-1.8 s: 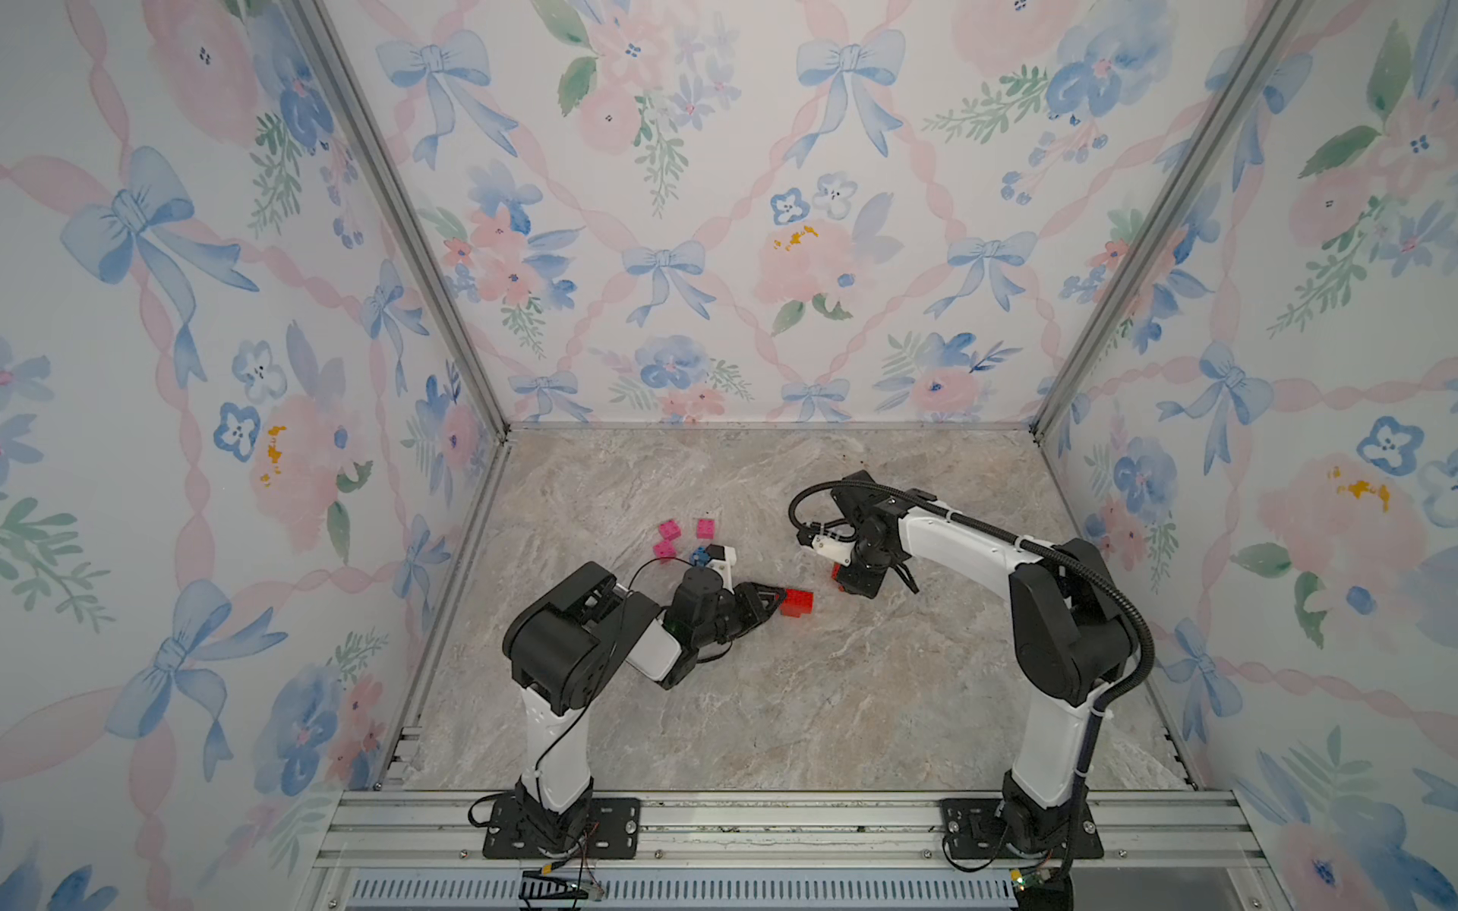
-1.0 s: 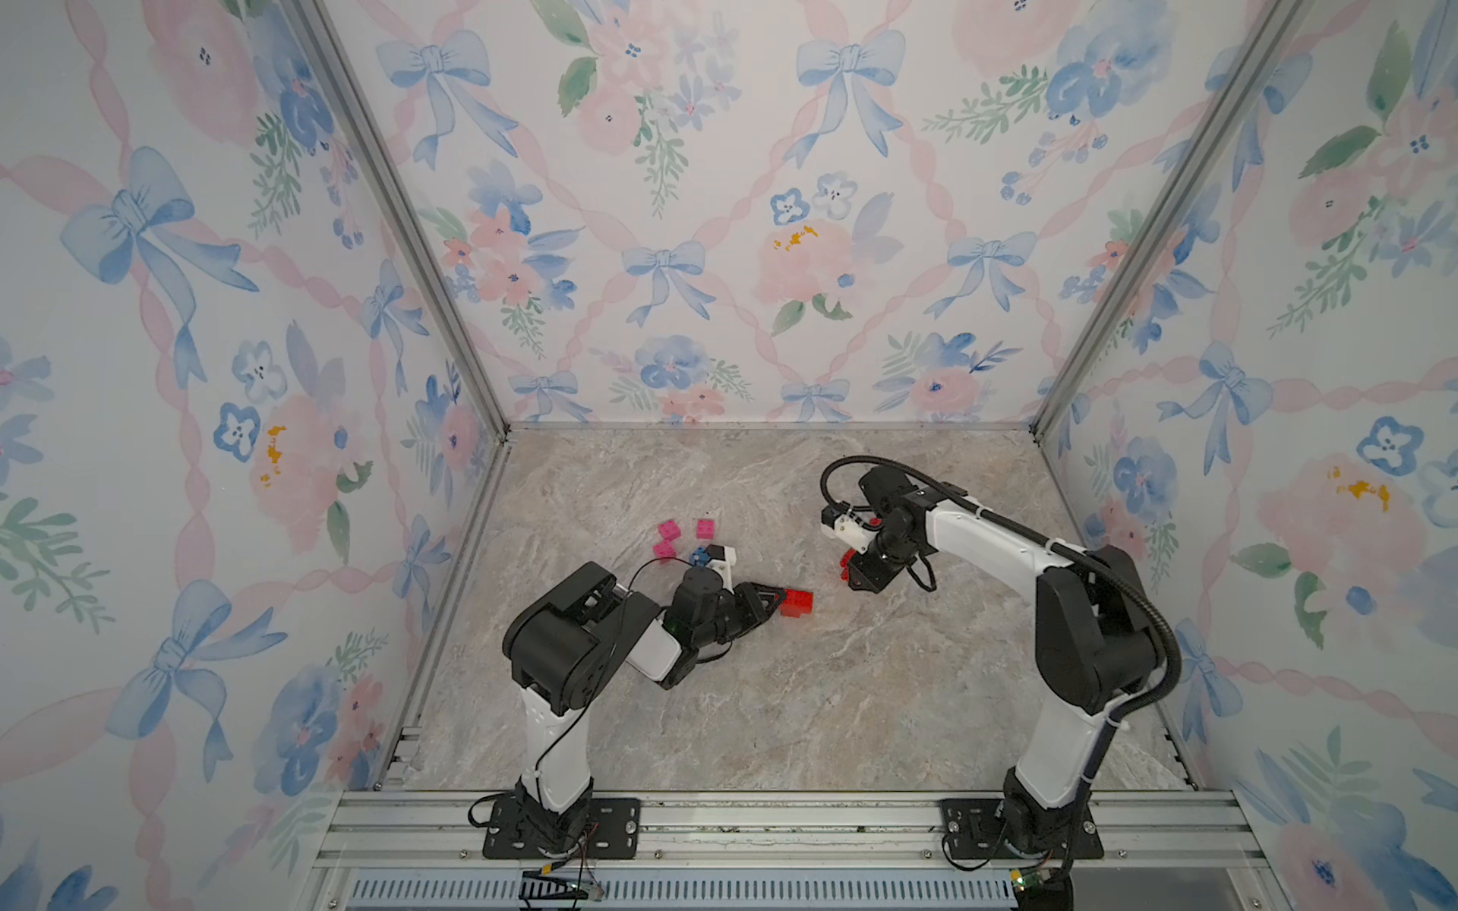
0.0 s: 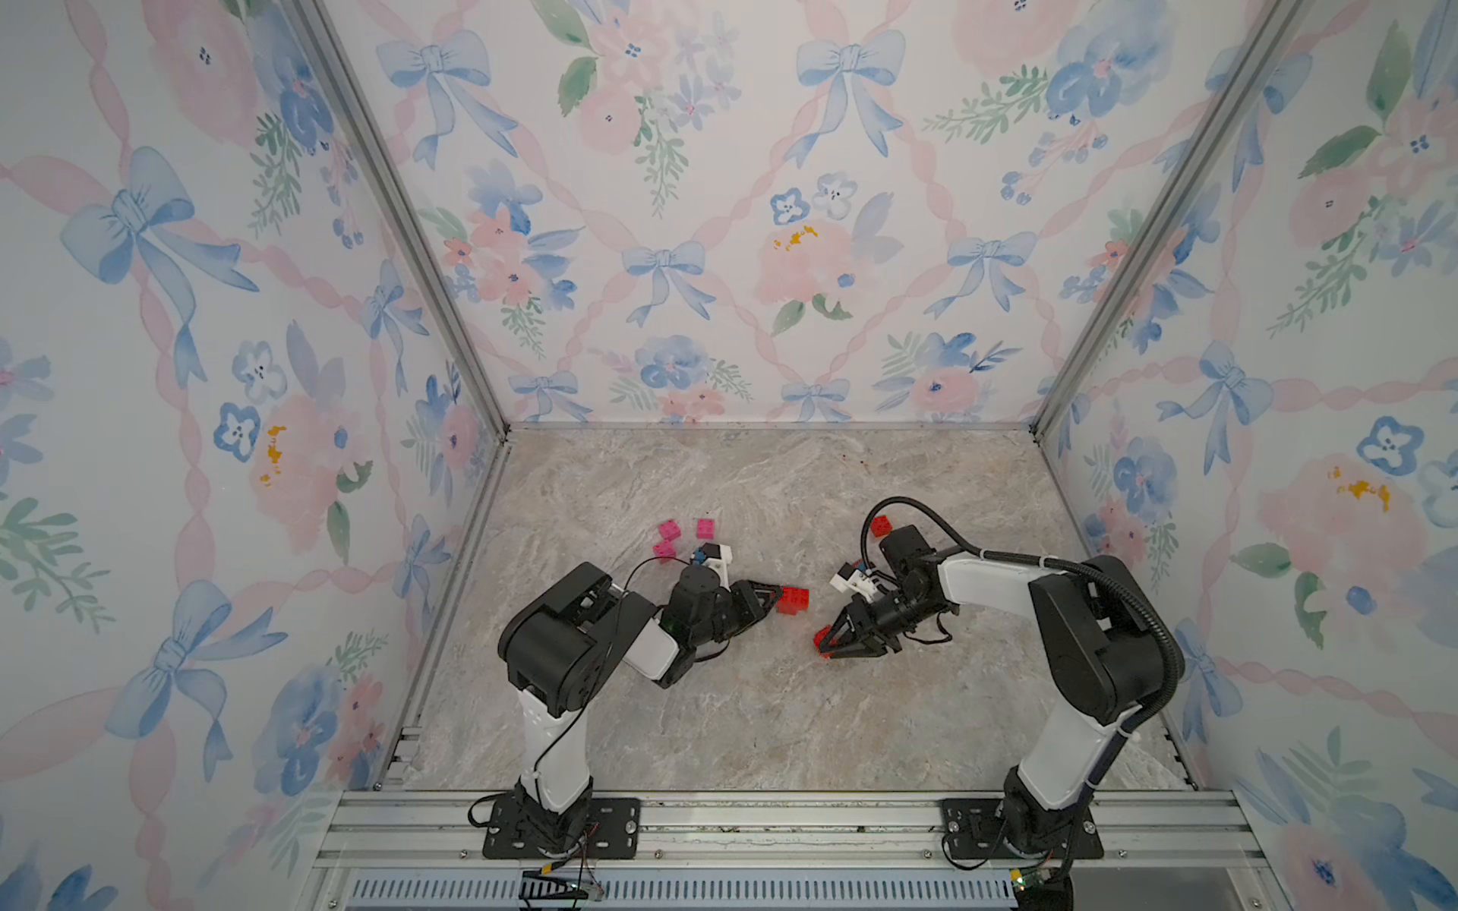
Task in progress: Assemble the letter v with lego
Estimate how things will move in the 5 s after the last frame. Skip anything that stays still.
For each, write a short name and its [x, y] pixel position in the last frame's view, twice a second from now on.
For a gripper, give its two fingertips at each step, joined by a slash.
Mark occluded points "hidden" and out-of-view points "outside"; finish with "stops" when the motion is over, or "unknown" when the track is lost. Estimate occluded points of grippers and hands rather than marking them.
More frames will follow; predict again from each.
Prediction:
robot's right gripper: [822, 650]/[829, 655] [838, 641]/[858, 652] [836, 635]/[866, 628] [831, 637]/[865, 629] [828, 638]/[854, 632] [834, 636]/[848, 629] [823, 597]/[828, 582] [822, 602]/[824, 587] stops

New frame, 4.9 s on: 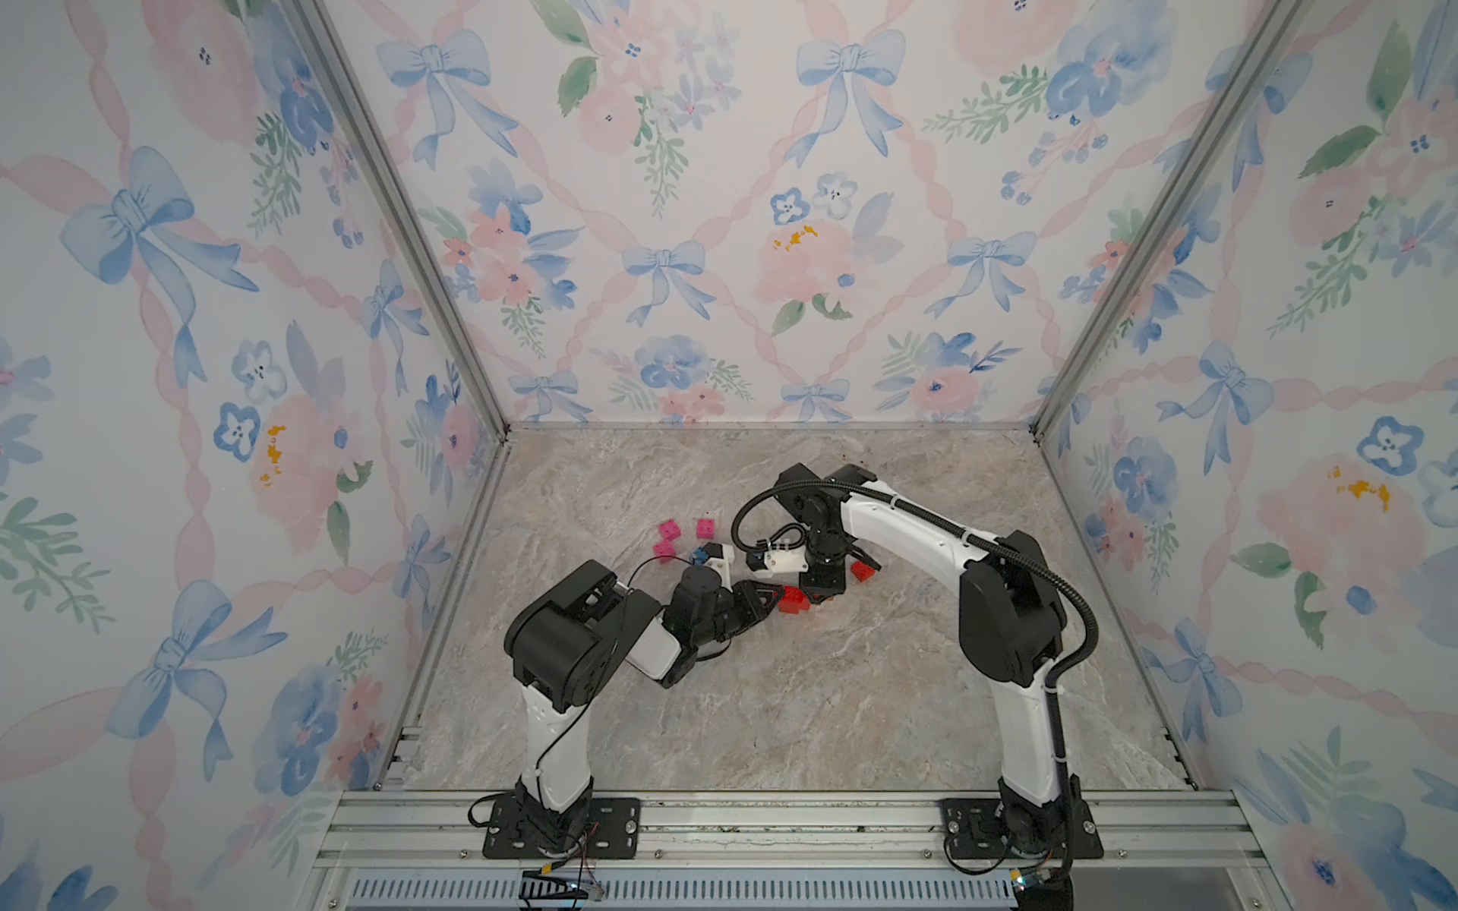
robot's right gripper: [814, 601]/[814, 586] [812, 602]/[813, 586] [818, 601]/[818, 586] [815, 603]/[815, 588] [814, 604]/[816, 589] [803, 603]/[810, 572] [810, 575]/[826, 541] [808, 585]/[824, 552] [818, 551]/[843, 524] [885, 528]/[913, 516] [870, 527]/[891, 519]

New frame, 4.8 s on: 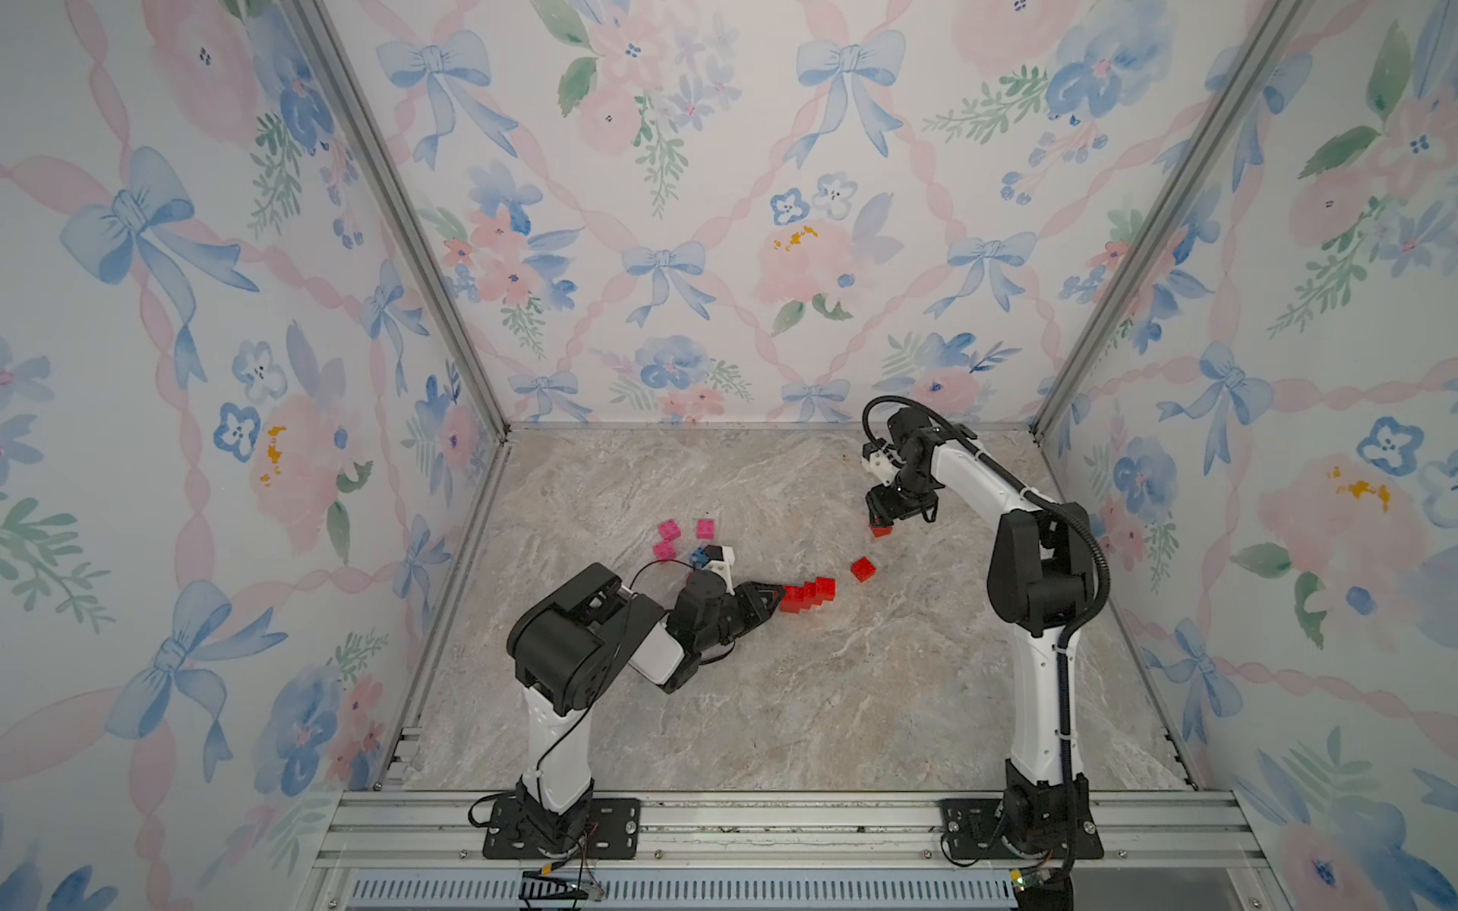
small red lego brick: [861, 569] [861, 569] [861, 569] [861, 569] [861, 569] [861, 569] [861, 569] [861, 567] hidden hidden [816, 660]
robot's right gripper: [873, 523]/[898, 513] [871, 528]/[885, 522] [866, 551]/[878, 545] [852, 562]/[864, 555] [853, 567]/[864, 560] [853, 570]/[864, 562] [851, 569]/[862, 562] [851, 567]/[863, 561] [854, 601]/[870, 598] [806, 647]/[822, 647] [801, 657]/[817, 656]

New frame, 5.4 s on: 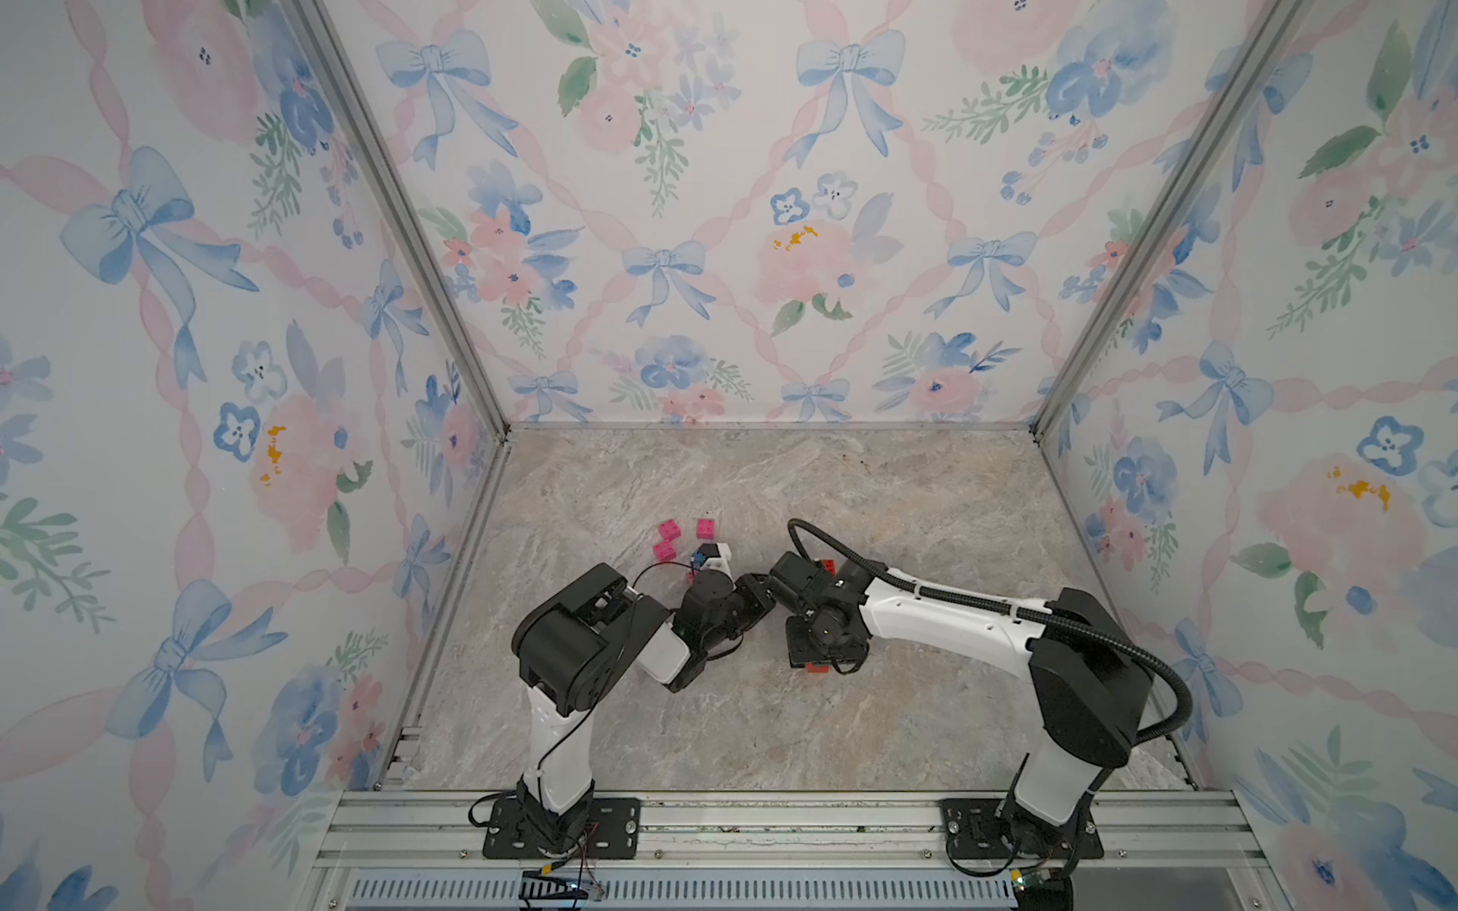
red stepped lego assembly: [804, 581] [820, 606] stops
red lego brick: [827, 569] [843, 599] stops
robot's left gripper: [777, 587]/[784, 580] [796, 606]/[803, 600] [804, 607]/[811, 601] [803, 608]/[813, 600] [792, 609]/[810, 598] [794, 629]/[810, 625] [800, 659]/[815, 658] [815, 626]/[848, 638] [810, 655]/[840, 675] [808, 657]/[832, 672] [811, 649]/[828, 659]
robot's right gripper: [799, 654]/[833, 651] [836, 585]/[887, 594] [827, 589]/[862, 602] [826, 592]/[847, 600] stops

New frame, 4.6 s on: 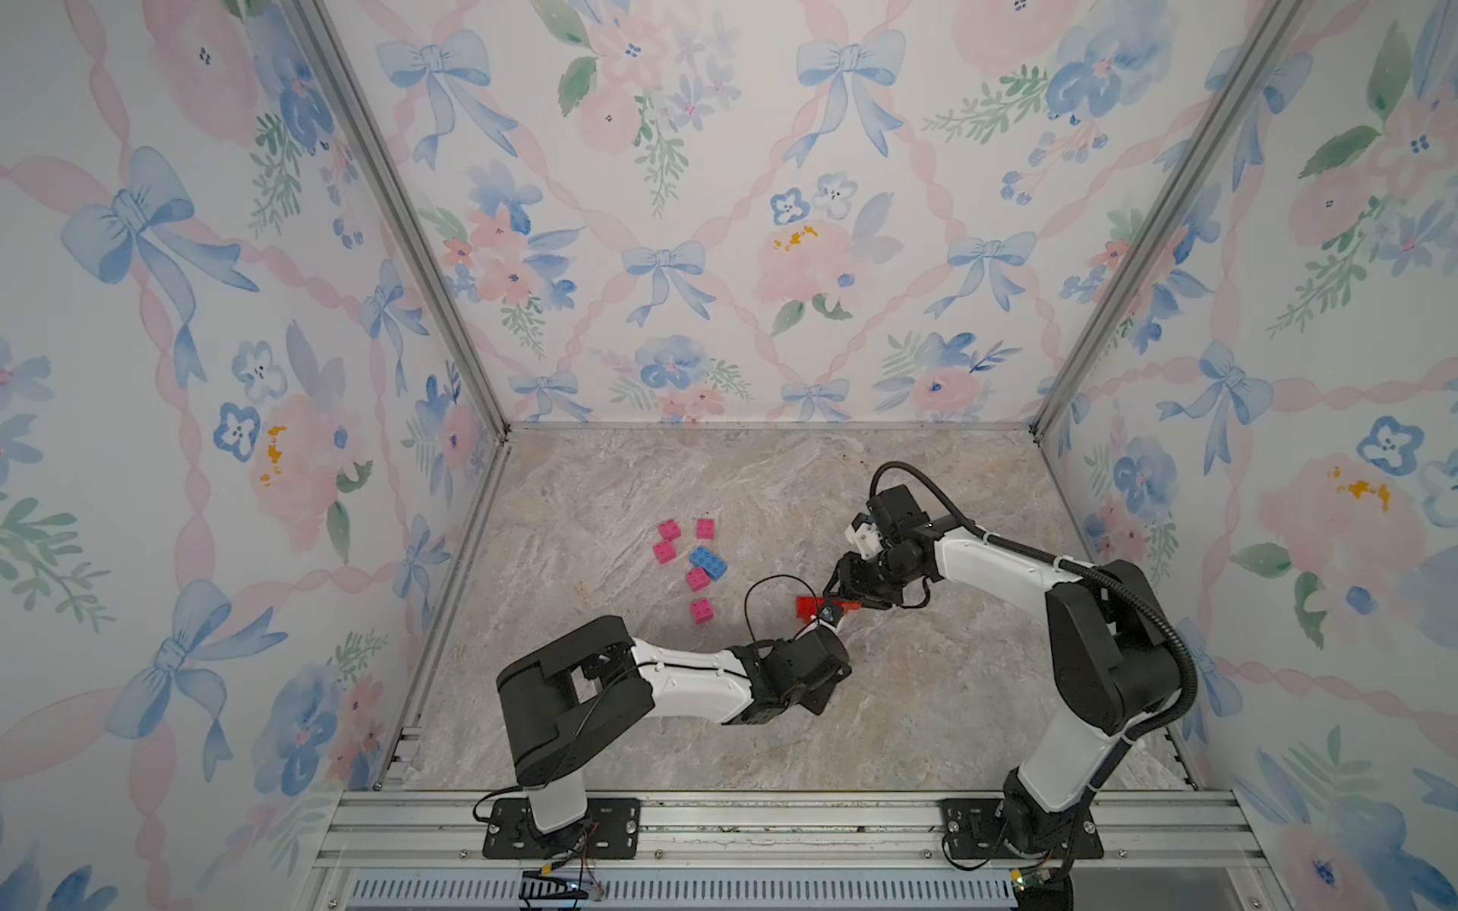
robot's left gripper: [810, 658]/[830, 672] [806, 636]/[823, 646] [805, 577]/[818, 592] [794, 581]/[800, 600] [792, 589]/[795, 608] stops

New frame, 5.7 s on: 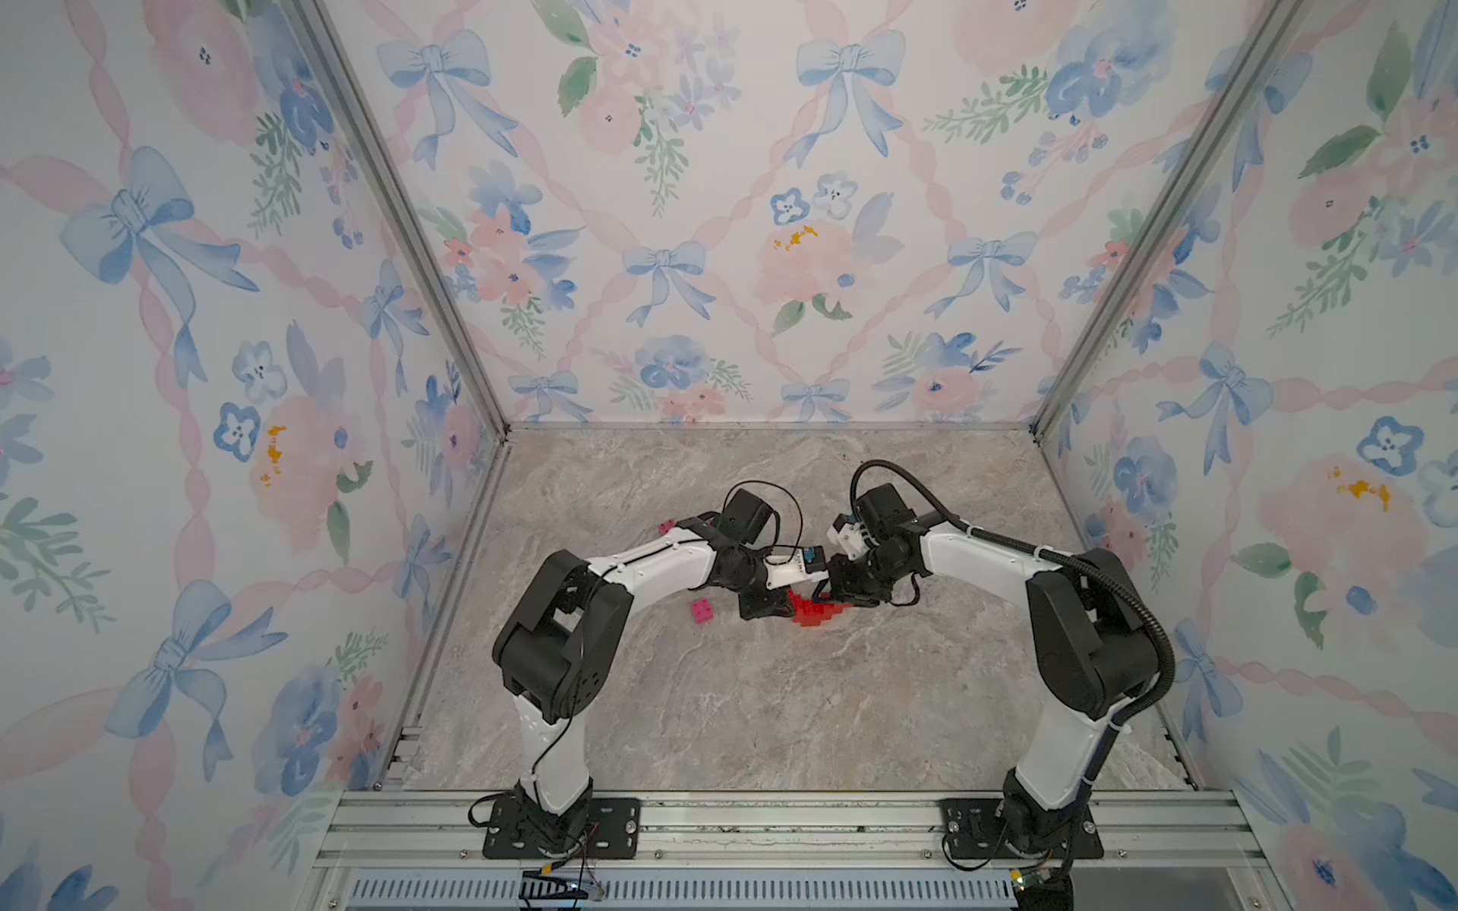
red stepped lego assembly: [816, 610] [817, 613] [820, 613] [820, 613] [820, 613] [820, 613] [820, 613] [820, 614] [823, 629] stops
robot's left gripper: [790, 598]/[793, 615] [792, 598]/[794, 615] [789, 596]/[793, 623] [792, 558]/[804, 609] [696, 502]/[744, 530] [656, 502]/[707, 517] stops
robot's right gripper: [815, 599]/[832, 602] [814, 601]/[835, 605] [815, 593]/[847, 599] [840, 576]/[875, 566] [820, 602]/[827, 563] [813, 623]/[814, 590] [811, 627]/[813, 598] [812, 624]/[813, 605] [813, 623]/[813, 609] [820, 644]/[820, 630] [821, 622]/[824, 595]

